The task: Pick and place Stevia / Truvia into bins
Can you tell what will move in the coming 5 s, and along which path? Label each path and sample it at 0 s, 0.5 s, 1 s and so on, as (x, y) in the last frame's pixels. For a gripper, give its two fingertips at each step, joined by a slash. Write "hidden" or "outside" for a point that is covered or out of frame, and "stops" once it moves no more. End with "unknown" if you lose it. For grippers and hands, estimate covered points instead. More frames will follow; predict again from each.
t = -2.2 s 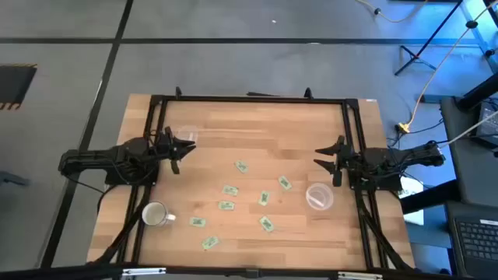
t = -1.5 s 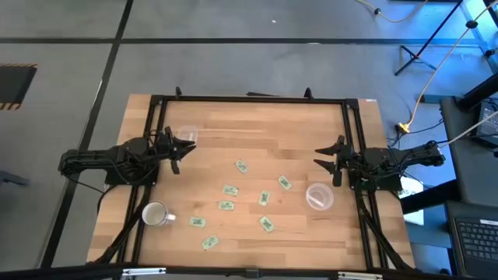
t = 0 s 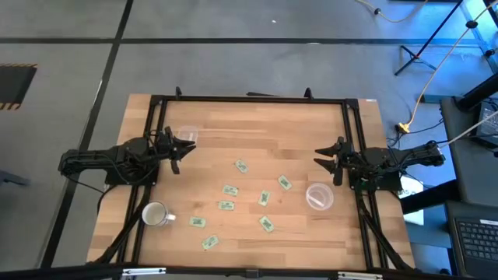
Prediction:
robot's right gripper: (314, 159)/(315, 151) (314, 159)/(315, 151) (316, 155)/(317, 147) (307, 152)/(309, 142) (284, 170)/(288, 161) (280, 186)/(284, 178) (279, 187)/(284, 179) (281, 183)/(288, 177) (281, 184)/(288, 177) (280, 186)/(289, 177) (281, 188)/(289, 179)

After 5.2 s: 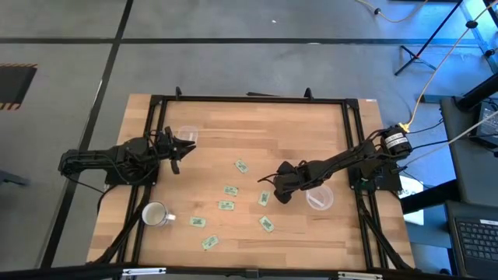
robot's right gripper: (283, 188)/(289, 180) (284, 187)/(289, 182) (285, 187)/(289, 182) (285, 186)/(288, 182) (289, 184)/(291, 182) (311, 192)/(312, 190) (319, 197)/(322, 195) (316, 199)/(318, 197) (316, 203)/(321, 198) (315, 193)/(321, 187) (277, 194)/(277, 183)

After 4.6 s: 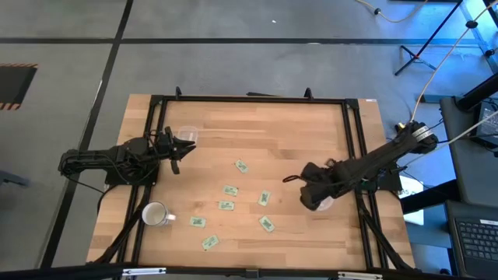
robot's right gripper: (310, 188)/(315, 181) (276, 196)/(276, 185) (268, 214)/(266, 205) (263, 223)/(264, 213) (264, 225)/(269, 218) (264, 227)/(269, 220) (265, 228)/(270, 223) (268, 227)/(270, 223) (270, 225)/(270, 224) (273, 223)/(273, 223) (294, 211)/(294, 211)

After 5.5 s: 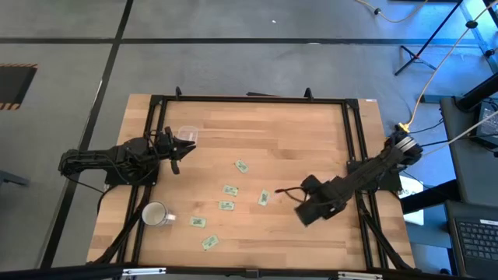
robot's right gripper: (319, 200)/(320, 200) (319, 198)/(319, 198) (317, 199)/(319, 197) (301, 195)/(305, 192) (273, 195)/(276, 191) (269, 195)/(272, 191) (268, 197)/(271, 193) (269, 197)/(272, 194) (270, 195)/(271, 195) (274, 194)/(274, 194) (280, 198)/(280, 198)

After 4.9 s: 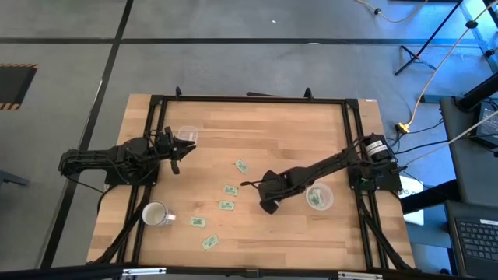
green sweetener packet: hidden (282, 203) (298, 208) (298, 208) (298, 208) hidden hidden hidden hidden hidden hidden
robot's right gripper: (278, 197)/(278, 197) (285, 200)/(285, 200) (298, 201)/(298, 201) (298, 202)/(298, 201) (297, 202)/(300, 199) (288, 203)/(292, 199) (293, 211)/(296, 207) (292, 213)/(297, 208) stops

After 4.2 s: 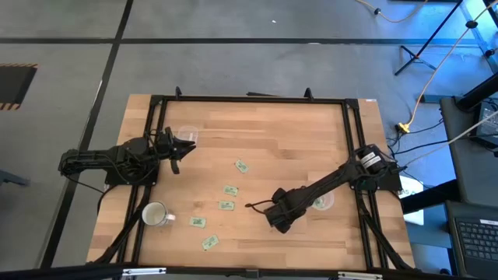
robot's right gripper: (291, 215)/(297, 207) (292, 217)/(298, 211) (293, 215)/(296, 211) (292, 211)/(295, 207) (295, 209)/(298, 205) (296, 210)/(299, 207) (297, 213)/(299, 210) (298, 210)/(299, 210) (295, 203)/(296, 202) (318, 198)/(318, 198) (318, 200)/(319, 199)

